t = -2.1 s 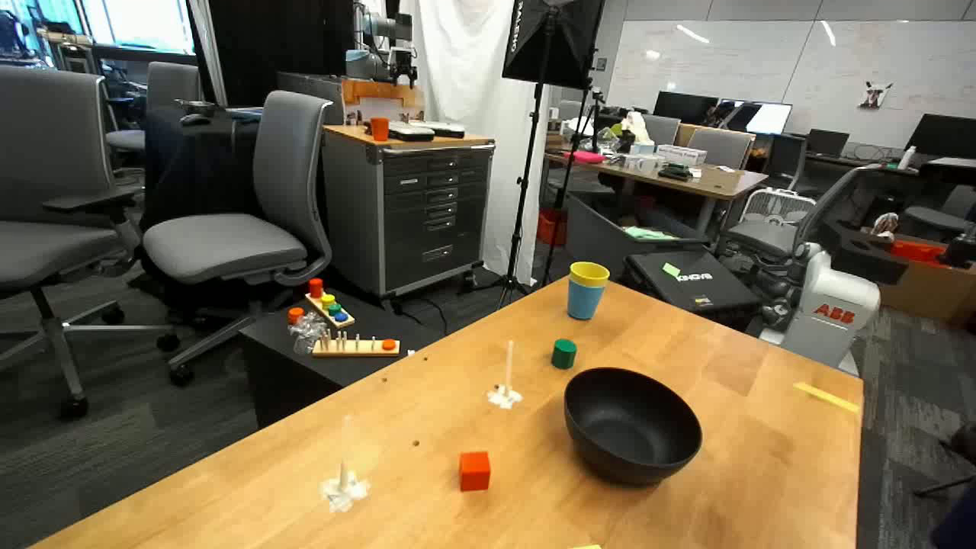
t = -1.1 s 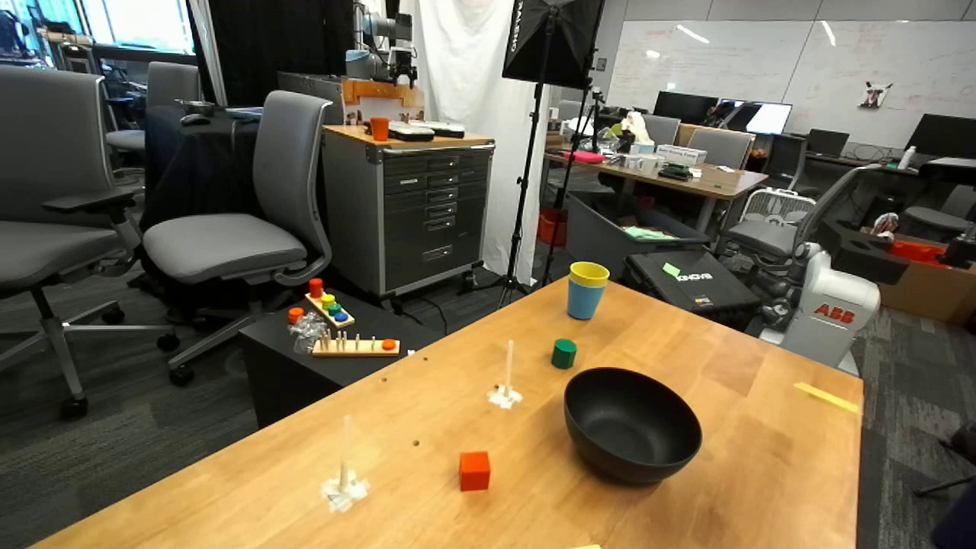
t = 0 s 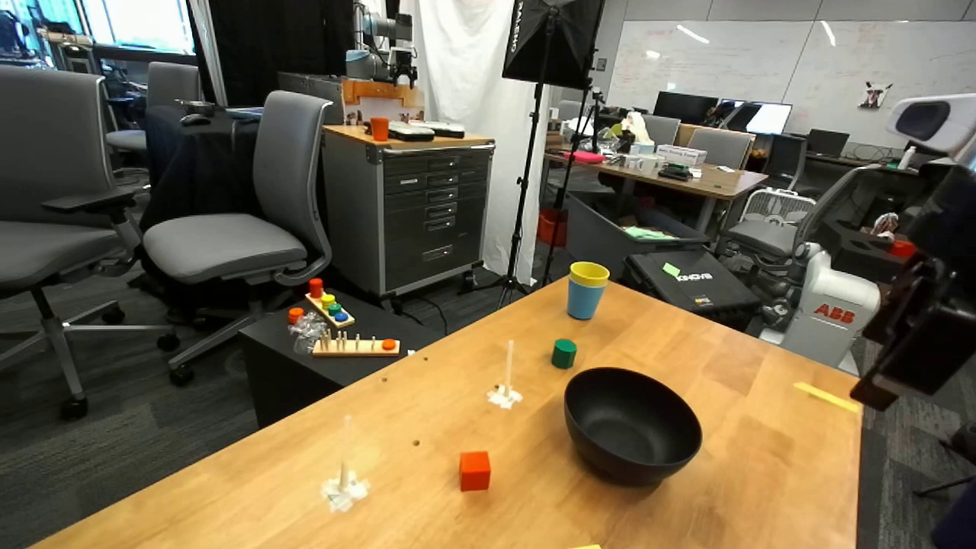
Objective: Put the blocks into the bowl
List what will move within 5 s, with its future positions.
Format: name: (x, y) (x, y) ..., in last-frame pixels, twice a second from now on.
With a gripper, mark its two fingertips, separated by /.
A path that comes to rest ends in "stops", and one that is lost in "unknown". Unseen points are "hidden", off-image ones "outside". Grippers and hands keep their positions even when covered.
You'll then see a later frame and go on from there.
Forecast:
gripper: (874, 336)/(866, 393) (816, 402)/(796, 460) (784, 483)/(734, 530) (783, 537)/outside (778, 527)/(699, 544) (778, 524)/(699, 541) (729, 476)/(655, 492) (691, 483)/(619, 505) (679, 525)/outside (663, 534)/outside (649, 547)/outside

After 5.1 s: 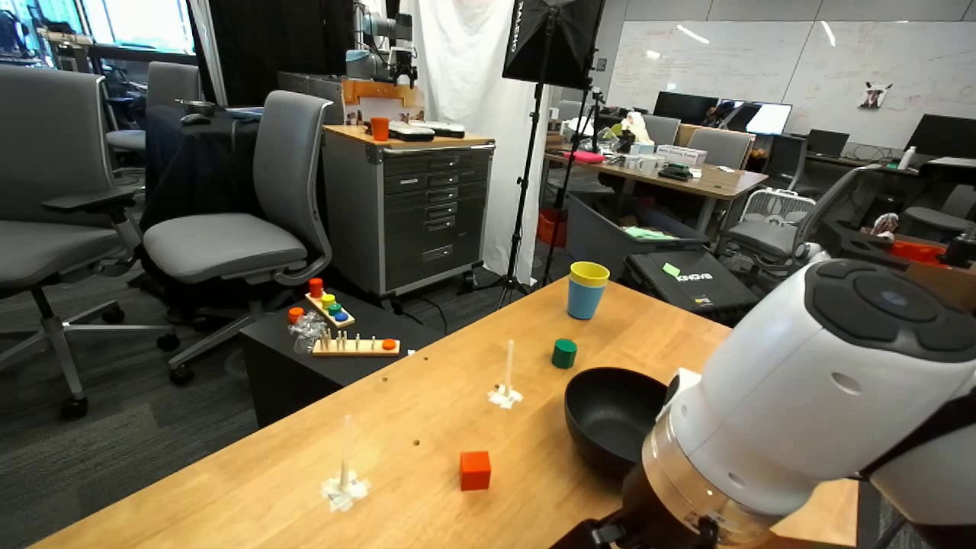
yellow block: hidden hidden (589, 543) (590, 544) (592, 545) (594, 547) (592, 536) (584, 504) (583, 389) (596, 385) (611, 397)
gripper: (644, 547)/outside outside outside (616, 540)/outside (608, 533)/(552, 546) (597, 542)/outside (593, 539)/(568, 544) (587, 493)/(562, 495) (582, 382)/(558, 381) (617, 336)/(595, 338) (628, 374)/(606, 376)

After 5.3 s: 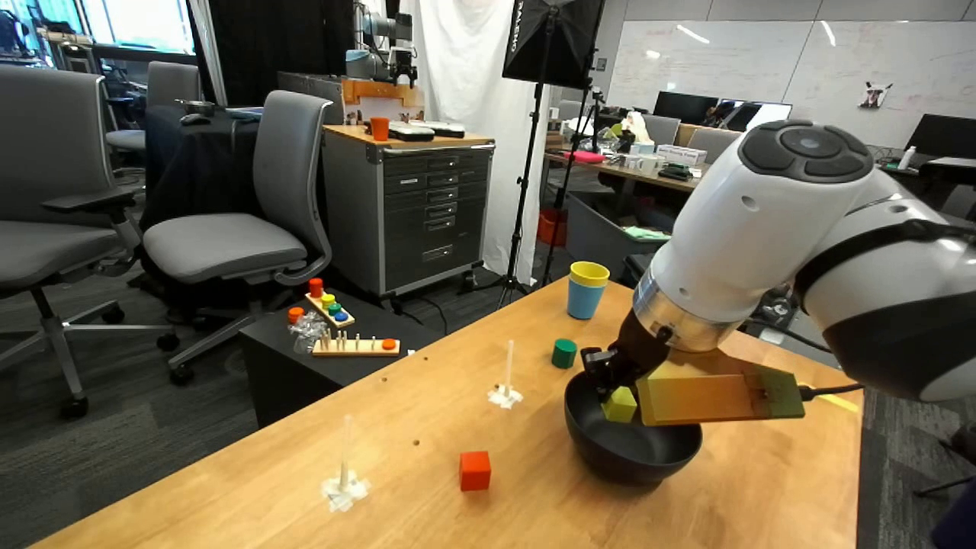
yellow block: (619, 404) (624, 422) (626, 435) (621, 442) (612, 446) (610, 447) (610, 447) (610, 447) hidden hidden hidden
gripper: (623, 395)/(601, 396) (627, 418)/(605, 419) (639, 419)/(598, 421) (653, 419)/(590, 420) (631, 435)/(562, 432) (615, 416)/(541, 415) (638, 442)/(566, 462) (640, 444)/(567, 465) (624, 451)/(551, 473) (557, 436)/(481, 451) (522, 456)/(450, 464)

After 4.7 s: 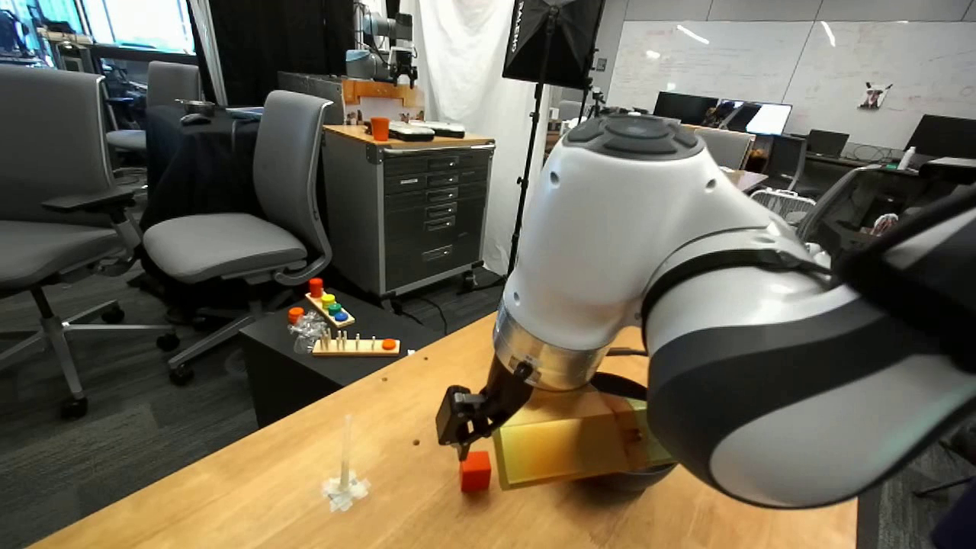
red block: (474, 471) hidden hidden hidden hidden (518, 335) (563, 363) (590, 389) (588, 404) (584, 419) (580, 433)
gripper: (539, 441)/(465, 452) (510, 463)/(438, 470) (479, 470)/(440, 471) (465, 460)/(436, 460) (463, 387)/(433, 390) (521, 334)/(499, 343) (572, 360)/(554, 374) (595, 385)/(580, 401) (612, 416)/(597, 433) (616, 407)/(586, 444) (588, 392)/(548, 430)

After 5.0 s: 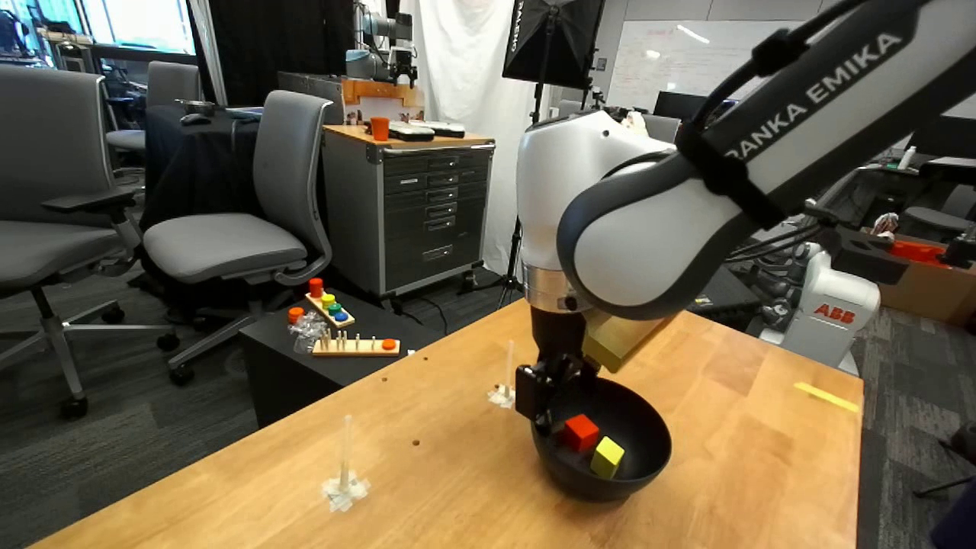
gripper: (588, 392)/(548, 430) (556, 340)/(508, 366) (552, 304)/(501, 314) (556, 301)/(505, 299) (572, 298)/(522, 293) (585, 306)/(534, 305) (593, 324)/(542, 324) (593, 346)/(542, 346) (593, 346)/(542, 346) (594, 354)/(554, 353) (575, 355)/(553, 354)

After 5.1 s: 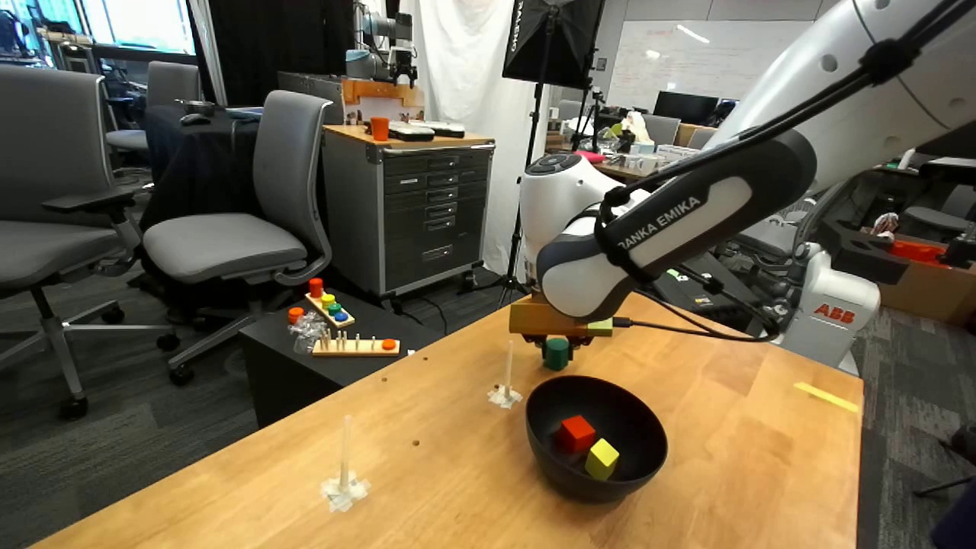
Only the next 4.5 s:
yellow block: (602, 459) (602, 459) (602, 459) (602, 459) (600, 461) (597, 463) (578, 455) (562, 453) stops
green cylinder block: (557, 354) (534, 327) (518, 294) (562, 347) (612, 426) (617, 443) (603, 456) (589, 467) stops
gripper: (571, 355)/(548, 354) (548, 330)/(524, 329) (531, 299)/(505, 300) (570, 345)/(544, 354) (619, 432)/(598, 447) (619, 437)/(597, 455) (618, 434)/(572, 471) (586, 420)/(534, 451) (560, 383)/(506, 414) (579, 371)/(540, 416)

